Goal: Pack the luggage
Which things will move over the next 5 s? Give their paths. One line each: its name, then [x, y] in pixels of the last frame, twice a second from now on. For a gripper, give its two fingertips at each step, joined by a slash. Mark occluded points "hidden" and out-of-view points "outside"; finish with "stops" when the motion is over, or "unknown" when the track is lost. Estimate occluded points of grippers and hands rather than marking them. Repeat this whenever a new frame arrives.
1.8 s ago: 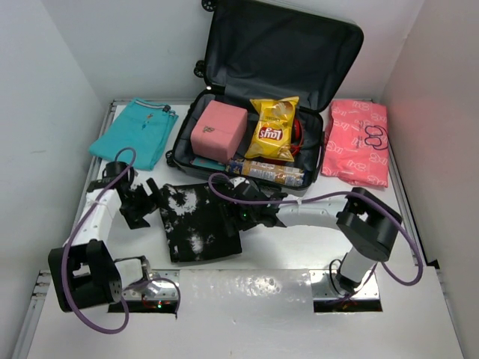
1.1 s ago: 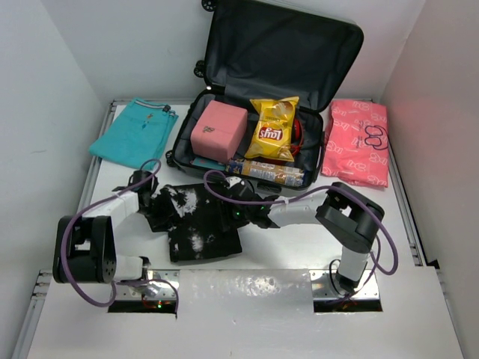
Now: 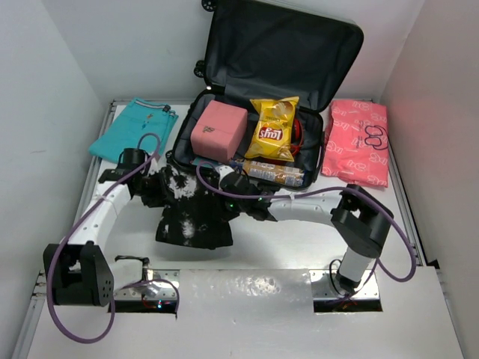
black and white tie-dye garment: [195, 209] [186, 184] [237, 129] [279, 120] [281, 133] stops
robot's left gripper: [170, 204]/[174, 203] [168, 168]/[171, 168] [224, 113]/[227, 113] [255, 115]/[258, 114] [249, 125]/[255, 125] [245, 98]/[257, 98] [202, 84]/[214, 82] [187, 82]/[201, 81] [100, 109]/[116, 99] [116, 169]/[128, 153] [123, 160]/[125, 158]
robot's right gripper: [213, 215]/[215, 215] [202, 194]/[204, 193] [258, 143]/[260, 143] [303, 132]/[305, 132] [299, 143]/[317, 145] [300, 108]/[302, 108] [285, 127]/[285, 128] [275, 113]/[277, 113] [289, 116]/[307, 114] [275, 146]/[292, 143] [264, 143]/[281, 138]

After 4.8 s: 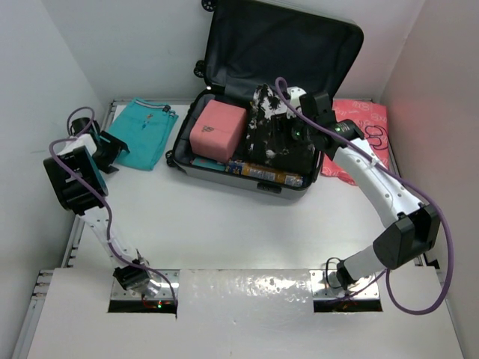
folded turquoise garment: [136, 135] [136, 135] [136, 171] [134, 183] [133, 185] [133, 186] [132, 185] [138, 147] [228, 97] [266, 125] [264, 126]
robot's left gripper: [119, 169]/[129, 153] [124, 162]/[125, 160] [130, 212]/[133, 210] [95, 181]/[116, 167] [89, 184]/[115, 179] [105, 198]/[124, 194] [118, 195]/[120, 194] [91, 143]/[95, 143] [207, 91]/[210, 92] [242, 124]/[245, 125] [232, 119]/[249, 122]
robot's right gripper: [269, 146]/[285, 141] [258, 148]/[275, 141] [214, 194]/[228, 182] [163, 198]/[182, 188] [155, 199]/[174, 193] [154, 198]/[165, 195] [158, 198]/[159, 198] [143, 154]/[145, 153] [247, 109]/[249, 109] [287, 146]/[289, 146] [292, 131]/[314, 131]

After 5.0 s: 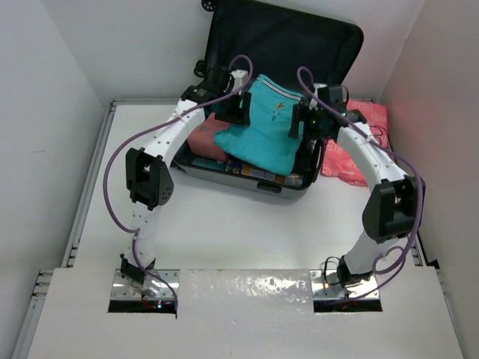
coral pink printed garment: [356, 143] [356, 143] [356, 143] [356, 143] [356, 143] [356, 143] [357, 152] [349, 174] [345, 193] stops
robot's left gripper: [232, 119]/[248, 123] [231, 90]/[238, 92] [252, 120]/[256, 121] [246, 96]/[259, 100] [243, 96]/[256, 100] [230, 98]/[243, 100] [226, 99]/[239, 101] [223, 105]/[235, 108] [217, 107]/[230, 110] [218, 109]/[230, 113] [214, 108]/[227, 112]
robot's right gripper: [291, 135]/[313, 135] [299, 109]/[299, 109] [286, 114]/[287, 114] [354, 143]/[373, 157] [350, 168]/[362, 189] [352, 171]/[356, 185] [356, 187]/[356, 188] [327, 210]/[327, 211] [298, 206]/[308, 225] [301, 211]/[327, 203] [301, 229]/[316, 213]

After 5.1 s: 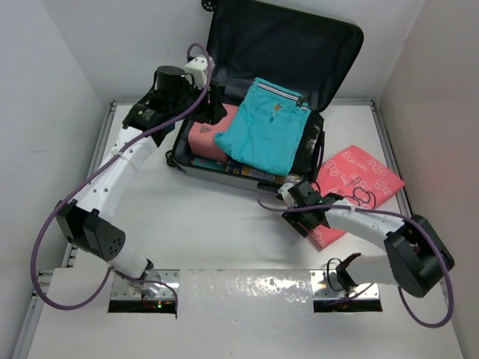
coral pink printed garment: [345, 197] [340, 209] [295, 230] [243, 229] [241, 229] [241, 229] [243, 227] [241, 219] [236, 196] [250, 134] [254, 121]
robot's left gripper: [214, 108]/[227, 112] [209, 105]/[223, 110] [179, 105]/[195, 109] [148, 132]/[165, 130] [172, 219]/[190, 214] [181, 232]/[200, 226] [206, 229]/[213, 226] [209, 212]/[211, 212] [197, 193]/[199, 194] [215, 99]/[218, 99] [206, 111]/[218, 111]
robot's right gripper: [302, 229]/[314, 215] [295, 228]/[295, 227] [232, 233]/[233, 233] [172, 232]/[191, 213] [270, 233]/[296, 232] [280, 235]/[304, 240] [276, 230]/[284, 233] [278, 229]/[280, 229] [273, 204]/[274, 204] [297, 113]/[299, 114] [293, 128]/[313, 134]

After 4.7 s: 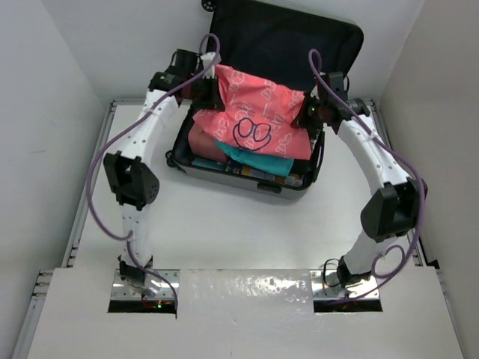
coral pink printed garment: [254, 114] [255, 121] [255, 123] [254, 125] [254, 124] [254, 124] [254, 124] [254, 125] hidden hidden hidden
grey hard-shell suitcase: [262, 101] [262, 101] [262, 101] [262, 101] [262, 101] [262, 101] [262, 101] [255, 120] [252, 134] stops
robot's left gripper: [220, 107]/[222, 107] [191, 104]/[208, 103] [220, 59]/[225, 61] [227, 100]/[232, 100] [194, 55]/[211, 55] [165, 76]/[183, 76] [160, 85]/[178, 86] [105, 76]/[126, 73] [90, 87]/[111, 82] [127, 97]/[144, 96] [166, 137]/[178, 143]
robot's right gripper: [296, 124]/[298, 125] [295, 120]/[318, 125] [315, 102]/[315, 102] [297, 109]/[297, 109] [341, 53]/[366, 62] [341, 60]/[361, 67] [349, 54]/[350, 54] [330, 92]/[342, 89] [294, 202]/[315, 192] [328, 146]/[357, 158] [328, 160]/[351, 169]

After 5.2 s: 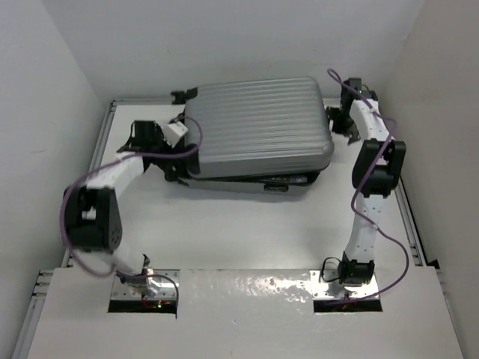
grey hard-shell suitcase: [251, 137] [244, 165] [244, 165] [241, 163] [238, 167] [238, 169] [238, 169] [227, 162] [216, 157] [212, 157] [212, 157]
robot's left gripper: [161, 150]/[172, 160] [202, 169]/[208, 187] [151, 71]/[163, 76] [177, 155]/[185, 160] [202, 193]/[206, 204] [183, 90]/[195, 101] [150, 107]/[159, 107] [150, 140]/[159, 142] [126, 85]/[145, 93] [301, 167]/[299, 197] [300, 172]/[301, 199]
robot's right gripper: [323, 141]/[345, 144] [352, 107]/[375, 120] [331, 186]/[351, 193] [301, 174]/[318, 178] [255, 107]/[272, 112] [347, 102]/[374, 111] [336, 217]/[345, 221] [305, 176]/[314, 178] [288, 150]/[303, 152] [325, 170]/[350, 177] [328, 198]/[354, 205]

